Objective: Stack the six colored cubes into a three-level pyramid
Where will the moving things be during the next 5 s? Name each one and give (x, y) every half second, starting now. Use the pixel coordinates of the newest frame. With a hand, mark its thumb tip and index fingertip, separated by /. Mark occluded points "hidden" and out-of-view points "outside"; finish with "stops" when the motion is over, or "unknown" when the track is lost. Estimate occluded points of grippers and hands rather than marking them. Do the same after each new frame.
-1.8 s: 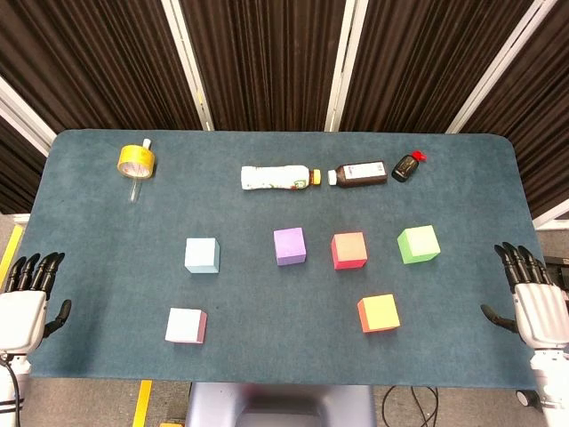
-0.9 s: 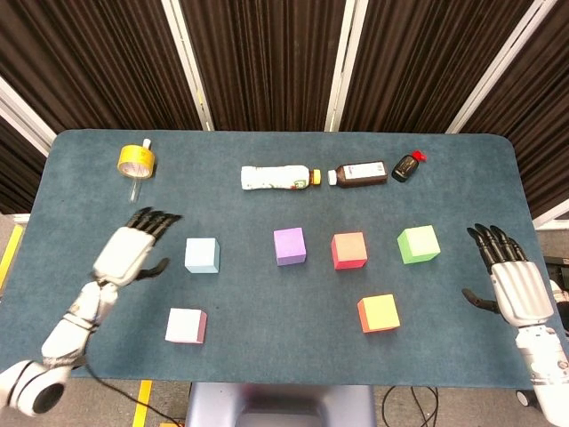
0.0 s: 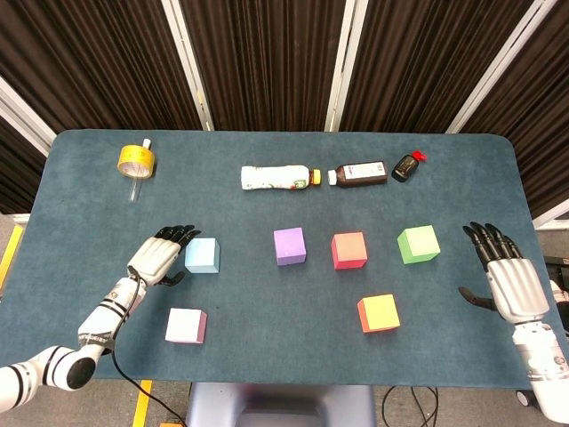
light blue cube: (202, 255) (203, 254) (238, 249) (255, 246) (261, 245) (260, 247) (266, 248) stops
left robot hand: (183, 273)/(200, 231) (194, 270)/(209, 232) (230, 264)/(244, 230) (248, 260)/(262, 227) (253, 257)/(268, 224) (253, 261)/(267, 228) (259, 261)/(273, 228) (261, 264)/(278, 226) (251, 266)/(272, 226) (210, 248)/(224, 205) (168, 259)/(177, 212)
right robot hand: (460, 288)/(463, 227) (465, 289)/(470, 228) (474, 290)/(483, 229) (484, 292)/(495, 230) (489, 292)/(502, 230) (492, 292)/(506, 230) (495, 293)/(512, 231) (492, 293)/(506, 231) (465, 294)/(469, 233) (424, 285)/(418, 226) (370, 268)/(359, 224)

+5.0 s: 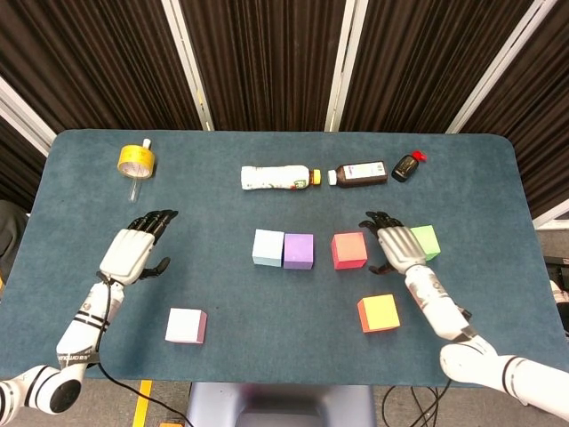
purple cube: (299, 252) (299, 252) (299, 252) (293, 250) (290, 249) (290, 249) (290, 249) (290, 249) (287, 250) stops
red cube: (349, 251) (345, 250) (335, 251) (323, 249) (319, 247) (319, 247) (319, 247) (318, 247) stops
right robot hand: (370, 268)/(359, 224) (357, 265)/(350, 228) (342, 265)/(337, 230) (330, 263)/(325, 228) (325, 262)/(321, 227) (325, 262)/(321, 227) (325, 261)/(321, 227) (324, 261)/(320, 227) (322, 262)/(317, 228) (323, 265)/(316, 225) (326, 266)/(321, 230)

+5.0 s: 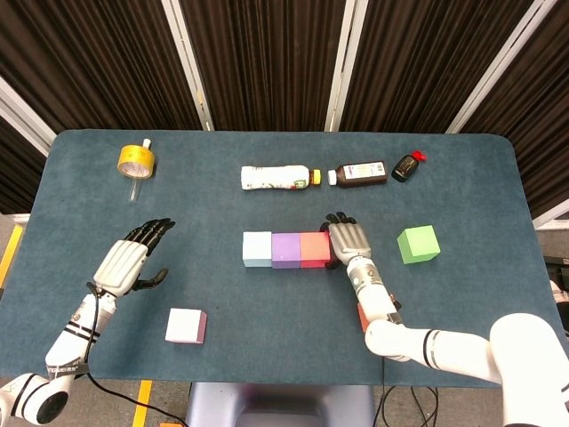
left robot hand: (166, 270)/(174, 222) (165, 270)/(173, 222) (170, 269)/(180, 222) (198, 264)/(213, 219) (227, 267)/(243, 224) (243, 269)/(256, 227) (247, 263)/(258, 227) stops
right robot hand: (326, 266)/(321, 230) (324, 264)/(318, 230) (321, 267)/(315, 220) (349, 253)/(344, 196) (388, 253)/(387, 193) (400, 257)/(401, 197) (404, 256)/(405, 197) (404, 255)/(405, 196) (405, 256)/(406, 197) (407, 256)/(410, 196) (409, 255)/(412, 196)

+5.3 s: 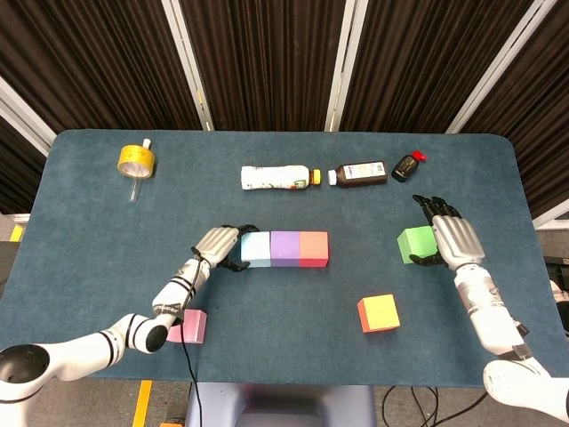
green cube: (418, 245) (418, 245) (418, 245) (418, 245) (418, 245) (418, 245) (418, 245) (418, 245) (379, 246) (340, 231) (322, 234)
left robot hand: (249, 263)/(259, 230) (248, 265)/(260, 223) (233, 265)/(247, 222) (240, 252)/(255, 209) (241, 250)/(257, 208) (207, 244)/(216, 198) (168, 253)/(170, 206) (152, 270)/(151, 222) (148, 277)/(149, 230) stops
right robot hand: (410, 255)/(413, 196) (410, 257)/(413, 197) (411, 257)/(413, 197) (413, 259)/(416, 198) (416, 260)/(420, 200) (419, 264)/(418, 207) (427, 261)/(418, 213) (424, 258)/(413, 224) (387, 261)/(376, 223) (347, 248)/(340, 209) (329, 250)/(322, 209)

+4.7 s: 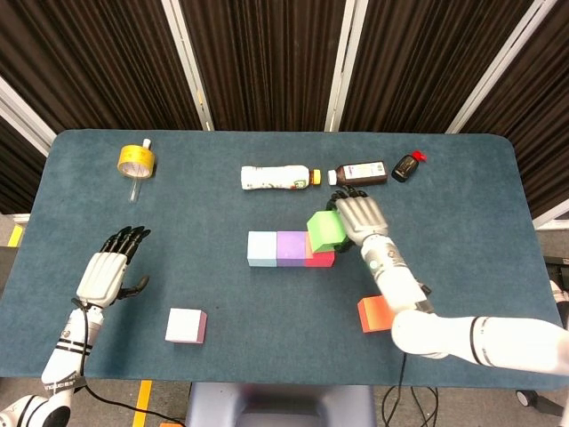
green cube: (327, 231) (319, 235) (313, 238) (310, 240) stops
right robot hand: (335, 247)/(327, 208) (326, 251)/(319, 209) (318, 254)/(313, 210) (314, 254)/(310, 211) (313, 254)/(308, 212) stops

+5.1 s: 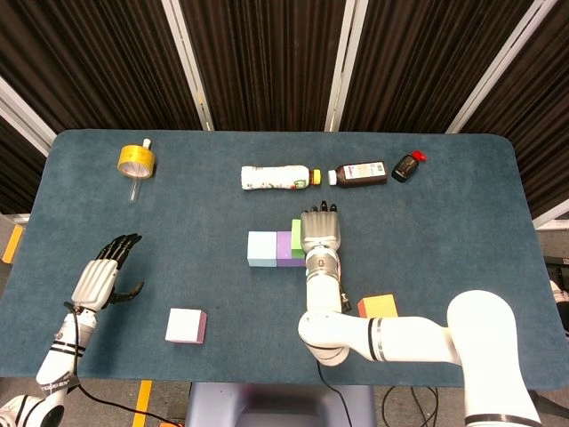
pink cube: (186, 326) (186, 326) (186, 326) (186, 326) (187, 325) (192, 320) (208, 281) (234, 243) (254, 236) (269, 238) (272, 239)
left robot hand: (142, 282)/(141, 237) (140, 282)/(140, 235) (137, 296)/(143, 254) (140, 318)/(152, 276) (162, 340)/(179, 293) (178, 337)/(193, 297) (199, 299)/(211, 261) (225, 260)/(236, 223) (247, 250)/(258, 215) (261, 254)/(271, 218) (265, 254)/(276, 218)
right robot hand: (310, 254)/(305, 211) (311, 257)/(307, 203) (338, 253)/(332, 202) (376, 252)/(370, 202) (410, 262)/(406, 213) (418, 266)/(415, 217) (424, 267)/(423, 218) (433, 270)/(434, 220) (441, 273)/(445, 222) (446, 274)/(451, 223) (450, 273)/(455, 222)

